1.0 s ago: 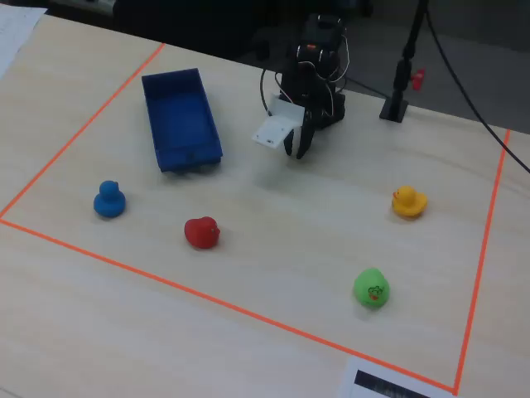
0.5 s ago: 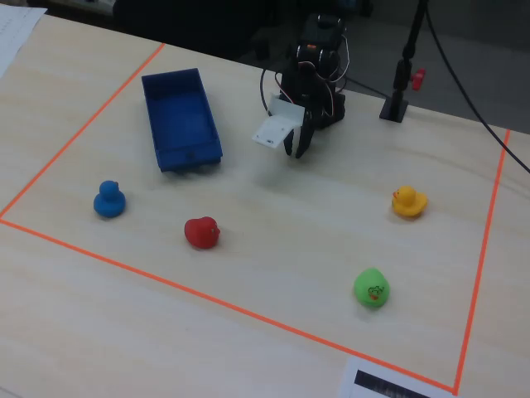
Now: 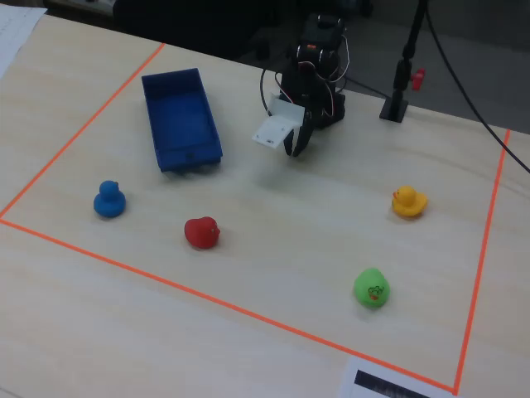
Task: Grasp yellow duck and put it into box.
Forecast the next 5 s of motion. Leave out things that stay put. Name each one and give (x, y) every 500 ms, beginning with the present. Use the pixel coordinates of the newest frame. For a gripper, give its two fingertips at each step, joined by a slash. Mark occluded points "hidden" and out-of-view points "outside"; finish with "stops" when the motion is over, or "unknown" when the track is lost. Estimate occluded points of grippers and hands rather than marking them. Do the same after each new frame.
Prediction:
yellow rubber duck: (409, 202) (409, 202) (409, 202) (409, 202) (409, 202) (409, 202) (407, 203) (401, 203) (268, 141) (159, 77) (165, 87)
black robot gripper: (289, 155)/(296, 157) (290, 129)/(322, 135) (311, 131)/(365, 134) (373, 154)/(427, 153) (382, 179)/(436, 179) (387, 192)/(440, 192) (389, 199)/(435, 200) (388, 202)/(418, 203) (264, 139)/(278, 148) (163, 75)/(161, 87) (169, 85)/(167, 98)

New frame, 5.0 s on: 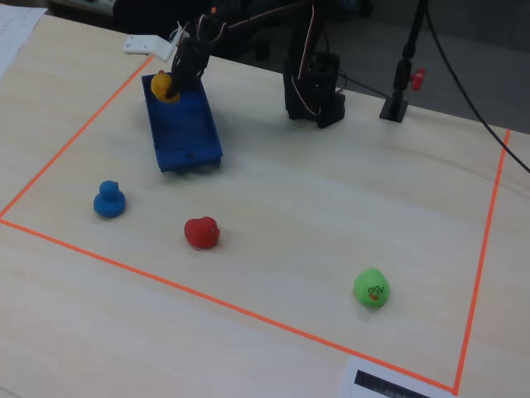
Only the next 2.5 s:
yellow rubber duck: (165, 87) (166, 114) stops
black robot gripper: (169, 85)/(167, 98) (168, 90)/(163, 113) (241, 111)/(243, 119) (286, 148)/(291, 150) (293, 156)/(299, 158) (292, 155)/(298, 158)

